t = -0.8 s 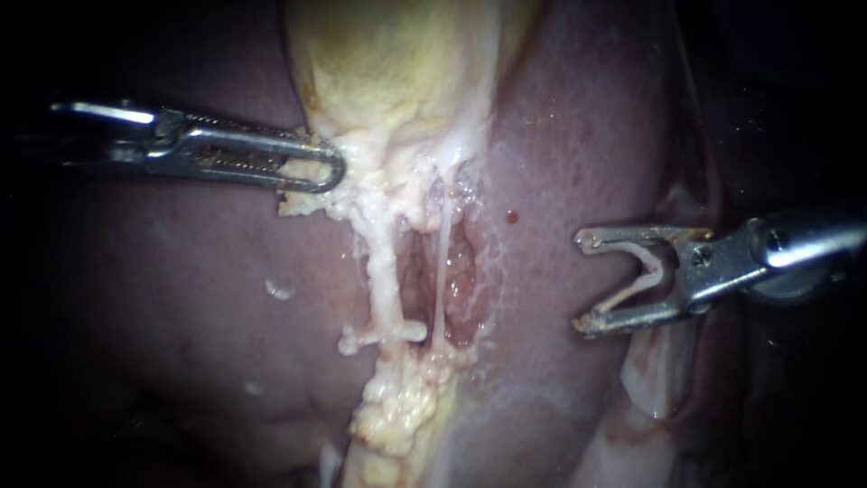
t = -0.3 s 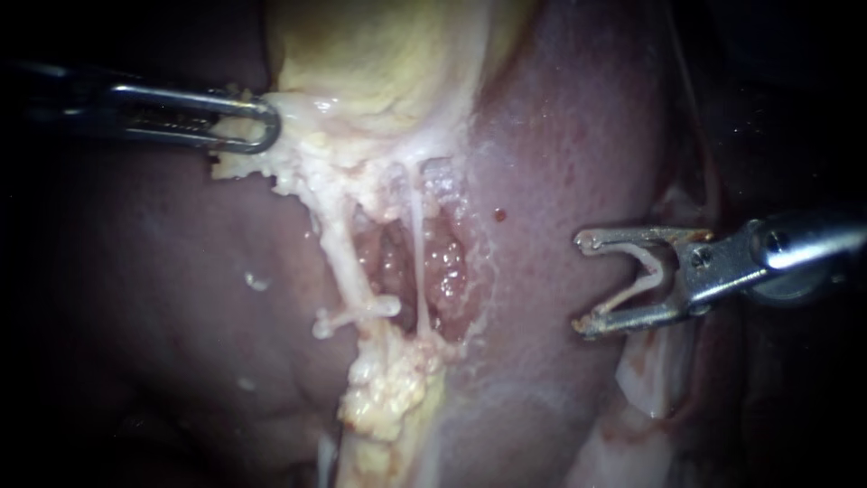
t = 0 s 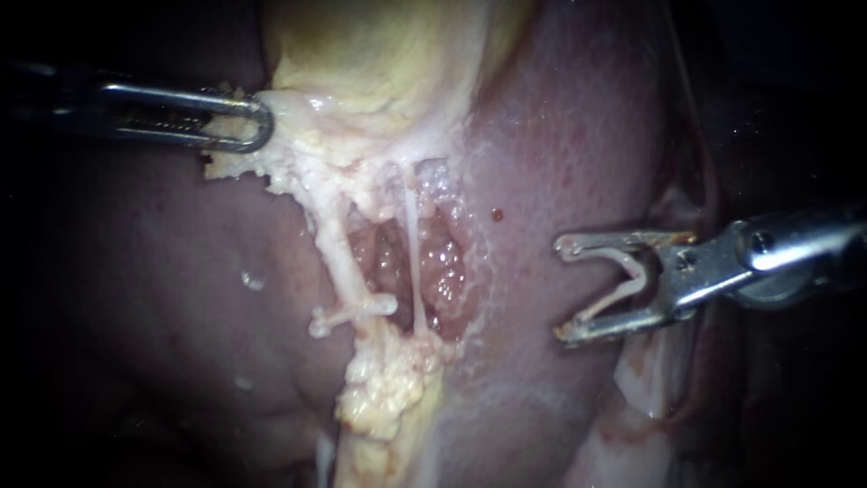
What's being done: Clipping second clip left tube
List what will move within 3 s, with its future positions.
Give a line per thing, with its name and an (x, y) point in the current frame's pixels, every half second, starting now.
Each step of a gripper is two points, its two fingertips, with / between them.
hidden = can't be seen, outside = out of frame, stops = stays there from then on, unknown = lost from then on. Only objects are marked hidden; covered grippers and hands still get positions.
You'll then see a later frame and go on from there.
white surgical clip: (607, 286) (488, 313) (445, 313) (403, 312) (360, 312) (352, 335) (343, 357)
thick white duct with clip: (343, 266) (344, 267) (344, 267) (344, 267) (344, 267) (339, 279) (333, 290)
left gripper: (272, 123)/(267, 133) (276, 127)/(271, 137) (278, 128)/(272, 138) (279, 129)/(274, 139) (280, 130)/(275, 140) (280, 134)/(275, 144) (280, 139)/(275, 148)
right gripper: (557, 245)/(558, 335) (436, 282)/(438, 369) (394, 285)/(400, 364) (352, 288)/(362, 360) (310, 291)/(324, 355) (300, 317)/(311, 374) (289, 343)/(298, 393)

